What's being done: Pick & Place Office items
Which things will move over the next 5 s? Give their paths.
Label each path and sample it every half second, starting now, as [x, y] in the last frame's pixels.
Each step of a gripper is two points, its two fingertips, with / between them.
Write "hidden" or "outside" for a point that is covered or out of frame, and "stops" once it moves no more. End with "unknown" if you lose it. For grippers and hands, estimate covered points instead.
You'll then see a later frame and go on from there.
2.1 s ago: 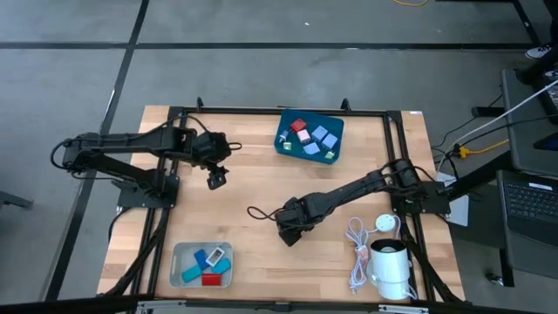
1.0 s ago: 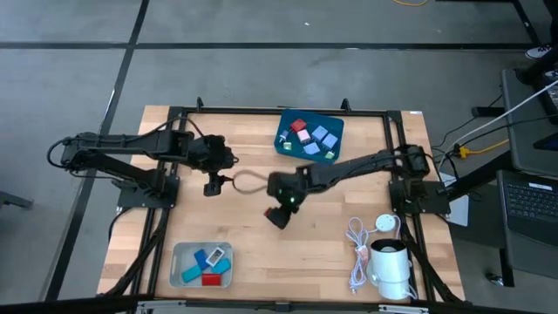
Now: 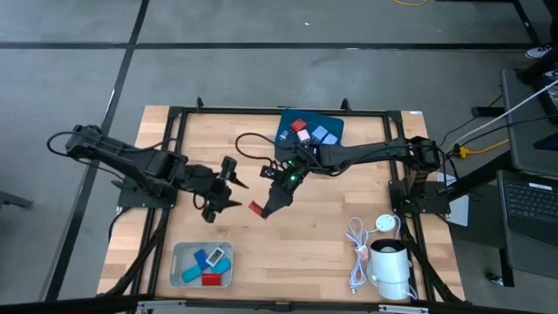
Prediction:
small red rectangular box: [257, 209] [257, 208] [256, 209] [248, 217] [239, 228] [226, 244] [221, 260] [224, 269] stops
robot's left gripper: [249, 188]/[243, 202] [258, 198]/[252, 213] [259, 203]/[255, 212] [257, 206]/[256, 210] [250, 215]/[248, 219] [213, 243]/[211, 246] [216, 258]/[214, 263] [223, 253]/[220, 266] [222, 164]/[228, 174] [196, 131]/[201, 140] [207, 160]/[204, 174]
robot's right gripper: [262, 215]/[263, 213] [262, 214]/[262, 212] [262, 215]/[262, 213] [262, 215]/[263, 213] [263, 214]/[264, 208] [263, 211]/[264, 205] [265, 212]/[264, 206] [264, 212]/[264, 206] [268, 165]/[265, 157] [340, 149]/[329, 129] [375, 160]/[358, 137]

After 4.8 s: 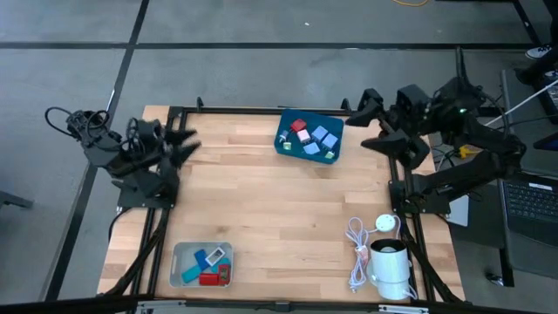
robot's left gripper: [198, 131]/[203, 142] [227, 187]/[222, 203] [221, 178]/[217, 190] [220, 177]/[218, 188] [223, 181]/[222, 191] [225, 185]/[224, 196] [221, 182]/[220, 192] [219, 169]/[219, 178] stops
robot's right gripper: [361, 145]/[345, 124] [360, 171]/[349, 148] [390, 170]/[382, 150] [374, 168]/[372, 151] [352, 186]/[350, 173] stops

